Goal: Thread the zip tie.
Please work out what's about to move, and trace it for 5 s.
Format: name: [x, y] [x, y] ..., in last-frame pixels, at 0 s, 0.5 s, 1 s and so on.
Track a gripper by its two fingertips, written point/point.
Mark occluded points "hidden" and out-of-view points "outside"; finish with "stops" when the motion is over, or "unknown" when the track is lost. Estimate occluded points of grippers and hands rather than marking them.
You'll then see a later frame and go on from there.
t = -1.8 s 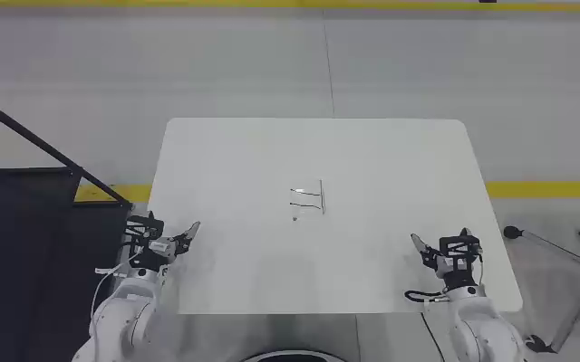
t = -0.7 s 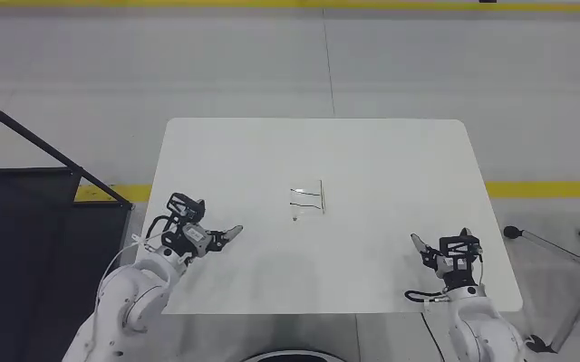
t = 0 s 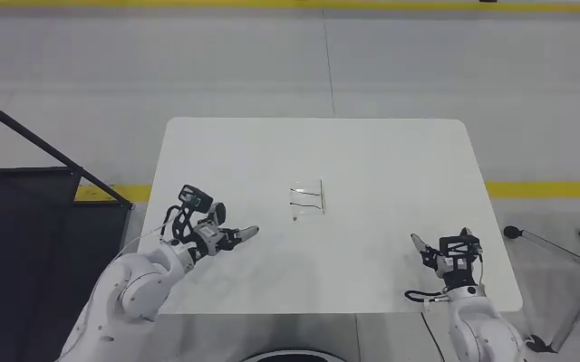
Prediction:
black zip tie: [305, 193] [305, 193] [305, 193] [305, 193] [305, 193] [305, 193] [305, 193] [306, 193] [304, 192] [299, 190] [294, 209]
robot's left gripper: [221, 207]/[259, 232] [251, 198]/[288, 202] [252, 194]/[289, 196] [253, 195]/[290, 195] [264, 190]/[300, 183] [280, 188]/[299, 184] [285, 188]/[300, 185] [289, 188]/[297, 186] [292, 187]/[293, 187] [285, 186]/[285, 186] [276, 204]/[277, 204]
robot's right gripper: [410, 236]/[467, 231] [410, 236]/[467, 231] [410, 236]/[467, 231] [410, 236]/[467, 231] [410, 236]/[467, 231] [410, 236]/[467, 231] [409, 236]/[467, 231] [410, 236]/[467, 231] [410, 236]/[467, 231] [409, 236]/[467, 231] [389, 245]/[440, 222]

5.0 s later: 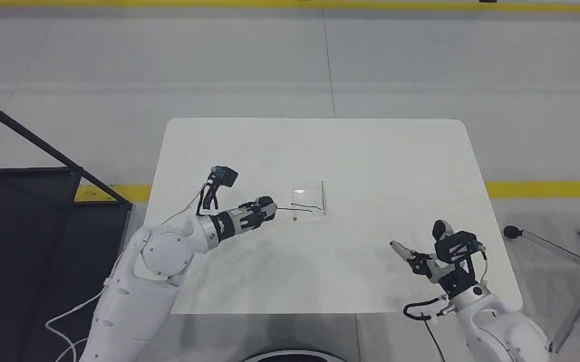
black zip tie: [294, 209] [295, 216] [295, 223] [299, 226] [306, 232] [309, 236] [310, 237] [310, 237] [313, 230] [317, 220] [315, 216]
robot's left gripper: [276, 204]/[277, 204] [272, 214]/[272, 214] [276, 217]/[277, 217] [281, 221]/[281, 221] [287, 226]/[287, 226] [289, 228]/[290, 229] [291, 230]/[291, 230] [291, 231]/[291, 231] [282, 215]/[291, 227] [269, 209]/[282, 234] [276, 208]/[285, 236]
robot's right gripper: [389, 245]/[440, 222] [366, 266]/[406, 230] [347, 291]/[361, 239] [344, 270]/[348, 231] [333, 265]/[331, 236] [318, 249]/[318, 235] [314, 242]/[315, 235] [315, 239]/[315, 239] [320, 230]/[320, 230] [328, 225]/[328, 225] [325, 217]/[325, 217]

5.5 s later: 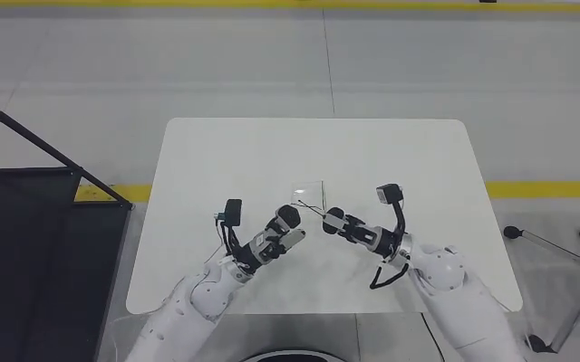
black zip tie: [314, 210] [309, 215] [307, 216] [306, 216] [306, 215] [306, 214] [306, 214] [292, 207] [260, 201] [245, 195] [223, 194]
robot's left gripper: [292, 208]/[301, 236] [305, 207]/[310, 217] [306, 208]/[310, 215] [310, 212]/[310, 213] [309, 211]/[310, 213] [308, 208]/[310, 214] [309, 210]/[309, 211] [298, 201]/[298, 201] [243, 195]/[243, 195] [242, 189]/[242, 190] [221, 189]/[221, 189]
robot's right gripper: [323, 215]/[323, 215] [318, 220]/[318, 220] [316, 221]/[316, 221] [316, 221]/[316, 221] [316, 219]/[316, 219] [317, 218]/[317, 218] [316, 219]/[316, 219] [319, 219]/[319, 216] [322, 226]/[339, 208] [305, 229]/[337, 206] [272, 232]/[317, 197]

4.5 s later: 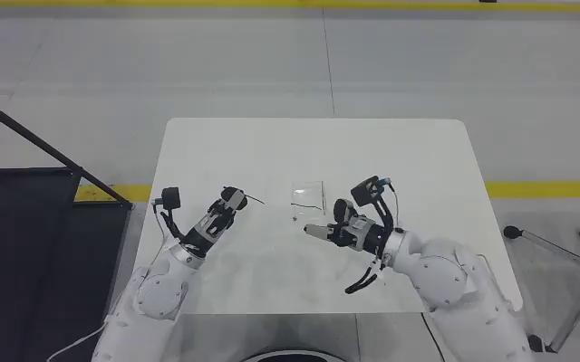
black zip tie: [245, 195] [223, 194] [226, 193] [224, 192] [223, 191] stops
robot's left gripper: [242, 189]/[242, 190] [221, 189]/[221, 189] [223, 187]/[223, 187] [219, 185]/[219, 185] [220, 186]/[221, 186] [221, 187]/[221, 187] [220, 182]/[220, 182] stops
robot's right gripper: [305, 229]/[337, 206] [272, 232]/[317, 197] [274, 233]/[318, 197] [267, 222]/[311, 189] [270, 221]/[314, 188] [273, 222]/[317, 189] [275, 220]/[317, 187] [281, 208]/[306, 189] [283, 206]/[302, 191] [283, 205]/[299, 192] [290, 197]/[293, 195]

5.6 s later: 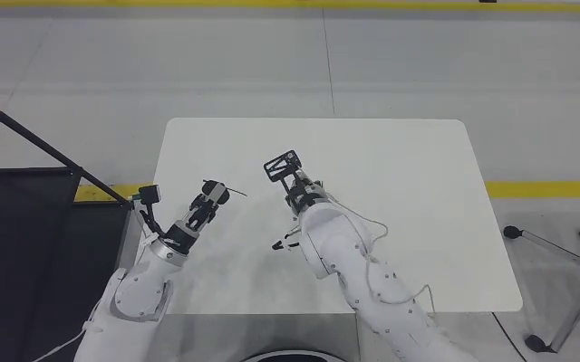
black zip tie: [225, 187] [264, 205] [270, 207] [289, 211] [296, 209] [304, 208] [308, 207] stops
robot's left gripper: [223, 183]/[223, 183] [262, 198]/[263, 198] [267, 201]/[268, 201] [290, 201]/[291, 201] [293, 200]/[293, 200] [304, 200]/[304, 201] [311, 201]/[311, 201] stops
robot's right gripper: [295, 180]/[296, 180] [310, 180]/[310, 179] [310, 180]/[310, 180] [310, 174]/[310, 174] [308, 176]/[308, 176] [317, 181]/[318, 180] stops

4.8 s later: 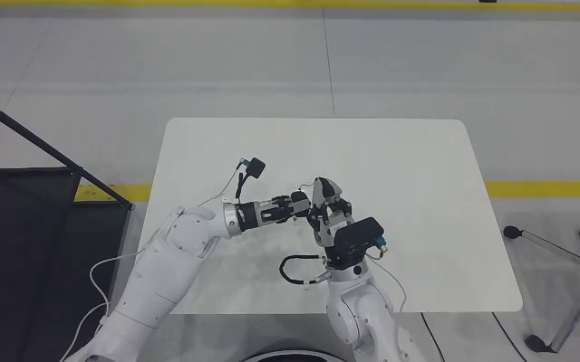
bent black zip tie: [312, 186] [310, 188] [312, 190] [315, 192] [322, 195] [328, 198] [322, 193] stops
robot's right gripper: [317, 177]/[318, 177] [317, 183]/[318, 182] [321, 188]/[321, 188] [325, 192]/[325, 192] [324, 196]/[324, 195] [330, 194]/[331, 194] [331, 187]/[332, 187] [328, 187]/[329, 186] stops

